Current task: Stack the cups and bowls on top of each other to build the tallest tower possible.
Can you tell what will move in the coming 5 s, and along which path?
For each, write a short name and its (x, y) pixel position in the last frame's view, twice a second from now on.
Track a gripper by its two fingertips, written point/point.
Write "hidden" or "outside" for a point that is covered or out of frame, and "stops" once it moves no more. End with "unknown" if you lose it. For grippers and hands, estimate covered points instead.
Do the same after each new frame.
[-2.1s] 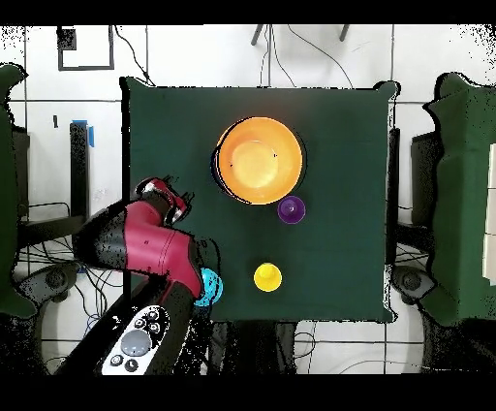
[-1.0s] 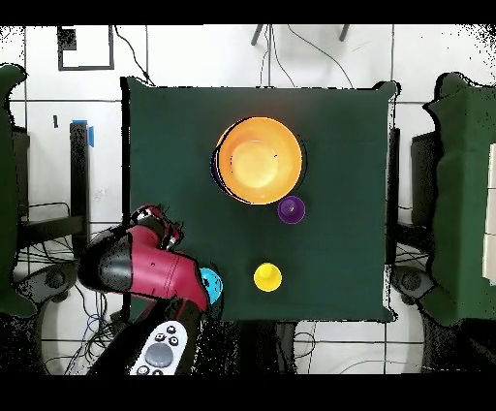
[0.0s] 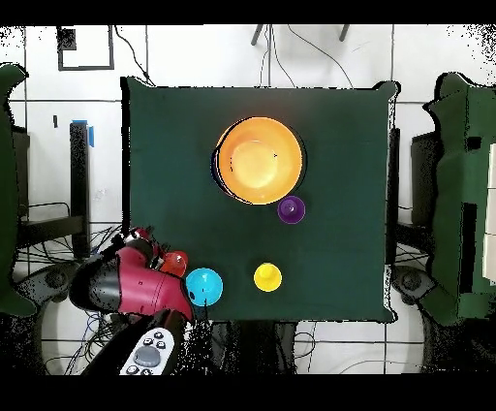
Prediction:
gripper: (155, 228)/(165, 240) (139, 237)/(151, 248) (145, 245)/(156, 256) (169, 245)/(178, 257) (173, 248)/(182, 259) (164, 255)/(174, 267) (161, 256)/(171, 267) (162, 254)/(172, 265) (159, 245)/(169, 256) (160, 246)/(170, 257) (143, 256)/(154, 267)

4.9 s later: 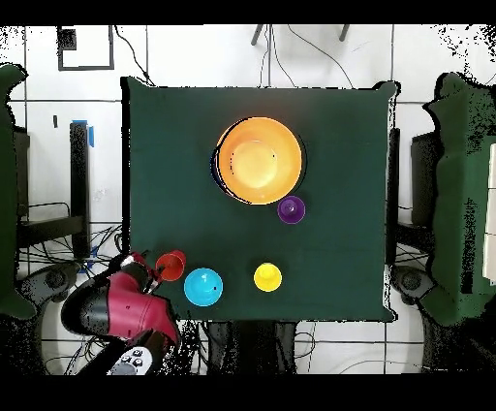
red cup: (171, 265) (171, 264) (171, 264) (171, 263) (171, 260) (172, 256) (171, 263) (174, 266) (178, 272) (171, 282) (144, 276)
gripper: (147, 254)/(158, 265) (138, 255)/(149, 266) (152, 248)/(162, 260) (166, 240)/(175, 252) (167, 234)/(177, 245) (164, 232)/(174, 243) (159, 248)/(169, 258) (164, 256)/(172, 265) (171, 261)/(171, 261) (163, 272)/(163, 272) (137, 261)/(137, 261)

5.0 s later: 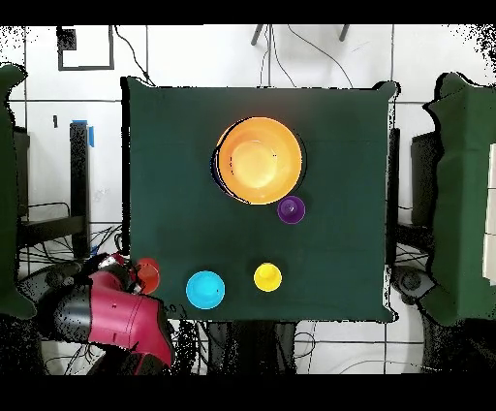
red cup: (144, 276) (136, 251) (158, 229) (200, 206) (220, 191) hidden hidden hidden hidden hidden hidden
gripper: (139, 263)/(139, 263) (126, 235)/(126, 235) (156, 210)/(156, 210) (197, 187)/(197, 187) (218, 171)/(218, 171) (225, 161)/(225, 161) (232, 160)/(232, 160) (235, 159)/(235, 159) (233, 159)/(233, 159) (235, 155)/(235, 155) (241, 147)/(241, 147)

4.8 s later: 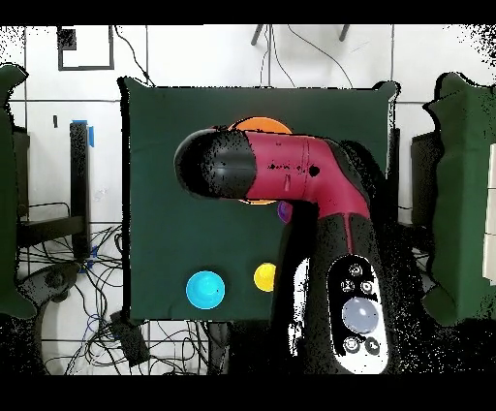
gripper: (239, 148)/(239, 148) (244, 144)/(244, 144) (245, 144)/(245, 144) (244, 146)/(244, 146) (243, 148)/(243, 148) (238, 146)/(238, 146) (239, 146)/(239, 146) (242, 146)/(242, 146) (242, 145)/(242, 145) (242, 145)/(242, 145) (238, 141)/(253, 151)

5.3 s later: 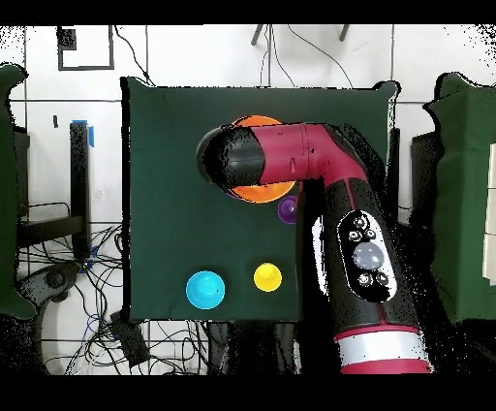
gripper: (238, 140)/(253, 150) (240, 134)/(255, 144) (242, 130)/(257, 140) (243, 126)/(259, 136) (240, 117)/(257, 129) (232, 115)/(250, 127) (220, 129)/(238, 140) (200, 142)/(218, 151) (195, 157)/(212, 165) (202, 176)/(218, 183) (205, 195)/(220, 203)

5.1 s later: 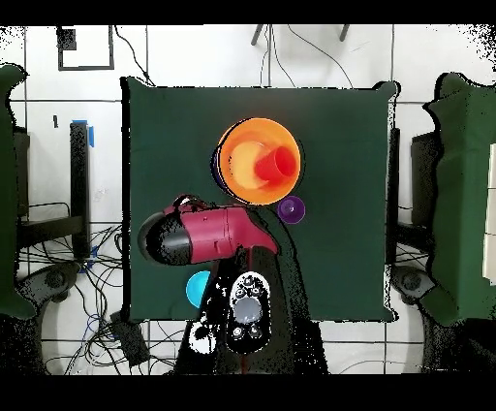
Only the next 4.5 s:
gripper: (203, 201)/(218, 209) (195, 206)/(209, 214) (191, 219)/(204, 228) (195, 236)/(207, 244) (197, 241)/(209, 250) (189, 240)/(201, 250) (187, 246)/(198, 256) (192, 256)/(203, 265) (193, 267)/(204, 277) (189, 275)/(200, 284)

